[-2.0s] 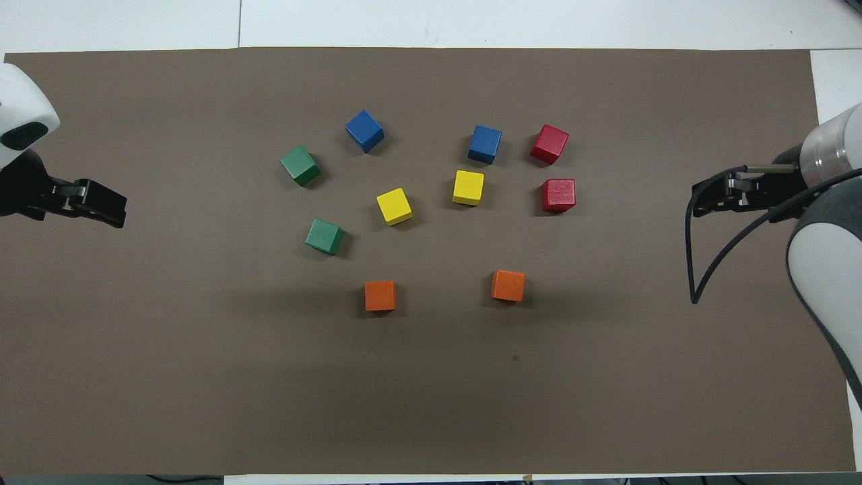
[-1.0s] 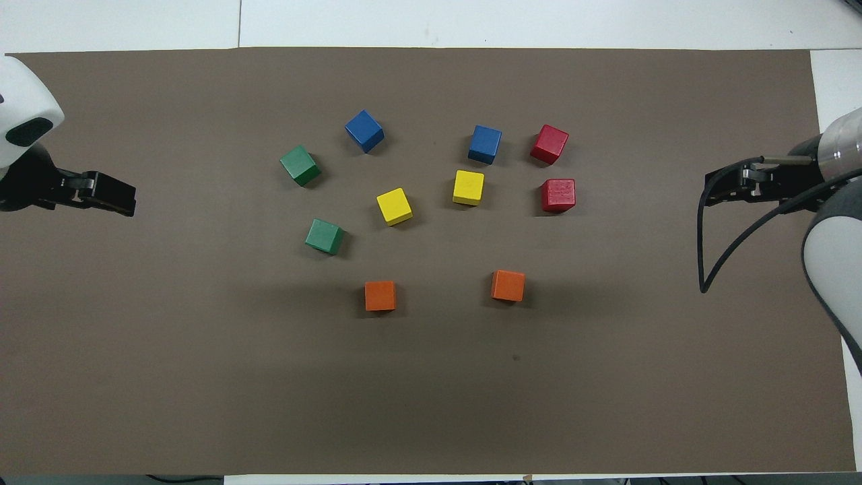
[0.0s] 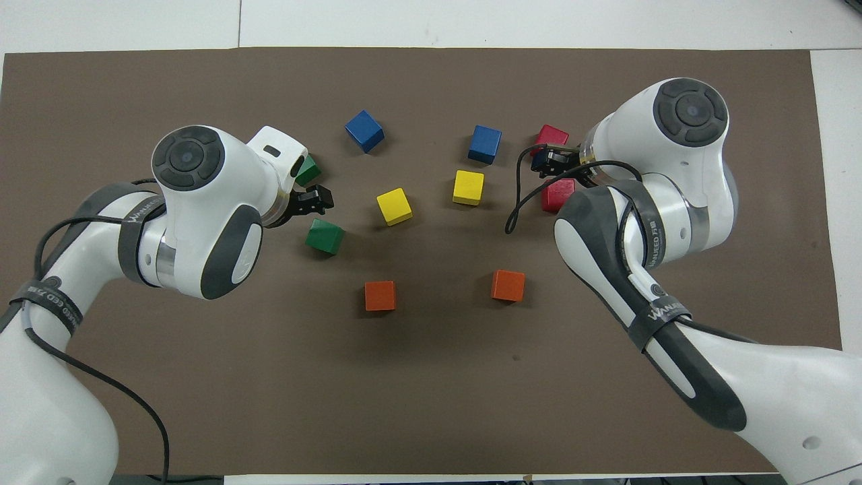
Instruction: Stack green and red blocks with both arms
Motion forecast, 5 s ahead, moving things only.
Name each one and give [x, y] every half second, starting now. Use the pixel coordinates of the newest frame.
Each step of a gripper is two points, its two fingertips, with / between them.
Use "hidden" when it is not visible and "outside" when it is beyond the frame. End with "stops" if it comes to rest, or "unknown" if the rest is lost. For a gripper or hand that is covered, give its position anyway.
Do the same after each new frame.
green block: [325, 237] [325, 237] [327, 238] [330, 238] [294, 227] [126, 209] [118, 210] [137, 214] [147, 217] stops
red block: [559, 195] [559, 195] [559, 195] [559, 195] [589, 196] [692, 200] [685, 205] [683, 203] hidden [683, 203] [683, 203]
robot's left gripper: [319, 206]/[270, 220] [343, 215]/[297, 227] [352, 226]/[306, 236] [346, 231]/[311, 239] [308, 218]/[282, 227] [139, 208]/[108, 211] [136, 208]/[107, 211] [156, 214]/[129, 217] [162, 217]/[135, 221] [134, 172]/[81, 181] [235, 155]/[188, 181]
robot's right gripper: [594, 184]/[544, 172] [582, 186]/[535, 179] [578, 191]/[535, 186] [569, 191]/[542, 188] [610, 185]/[582, 184] [706, 194]/[678, 196] [701, 198]/[668, 201] [708, 180]/[657, 181] [625, 151]/[574, 138] [577, 139]/[533, 118] [564, 137]/[523, 118]

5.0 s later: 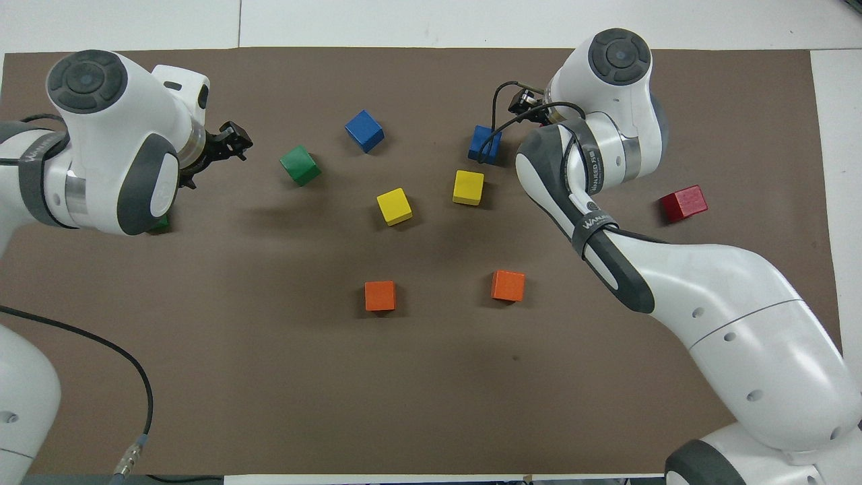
green block: [300, 166] [300, 166] [300, 166] [301, 166] [296, 168] [238, 175] [145, 186] [121, 193] [124, 202] [126, 207] [129, 207]
red block: hidden [543, 141] [543, 141] hidden [693, 192] [695, 199] [693, 201] [691, 204] [692, 203] [693, 202] [699, 199]
robot's left gripper: [238, 154]/[192, 180] [281, 137]/[244, 167] [306, 134]/[270, 164] [306, 138]/[271, 167] [310, 152]/[289, 169] [227, 155]/[199, 166] [140, 178]/[109, 181] [136, 183]/[107, 186] [142, 193]/[113, 196] [143, 199]/[114, 202] [157, 204]/[109, 209]
robot's right gripper: [564, 137]/[523, 118] [552, 142]/[526, 130] [553, 144]/[529, 133] [633, 145]/[602, 144] [705, 180]/[675, 188] [707, 182]/[677, 190] [702, 181]/[673, 189] [698, 187]/[670, 195] [703, 186]/[673, 195] [716, 180]/[668, 193] [750, 163]/[694, 177]

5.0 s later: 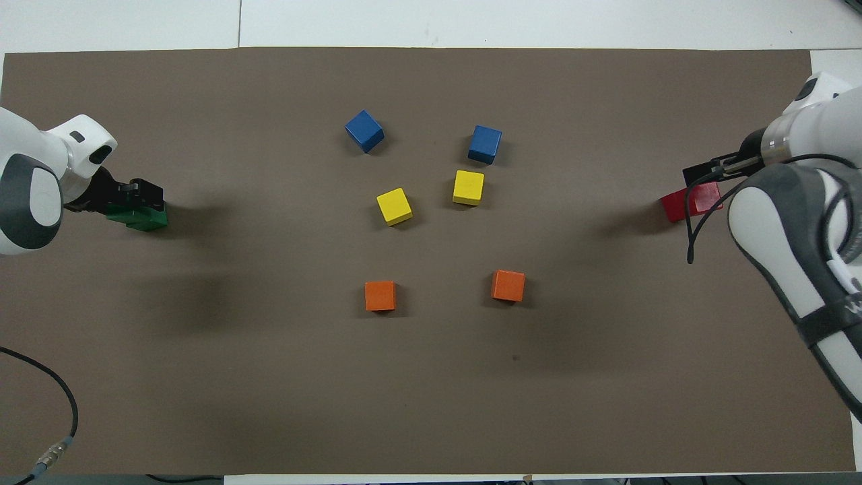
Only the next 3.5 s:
robot's left gripper: [157, 204]/[109, 209] [149, 196]/[98, 201] [91, 213]/[29, 219] [68, 235]/outside [84, 219]/[16, 222] [99, 218]/[30, 216] [131, 209]/[62, 208] [126, 203]/[57, 203]
robot's right gripper: [744, 163]/[690, 177] [799, 209]/[731, 219] [799, 227]/[729, 235] [796, 229]/[725, 234] [790, 219]/[718, 222] [789, 219]/[718, 222] [804, 216]/[732, 218] [804, 216]/[733, 219]

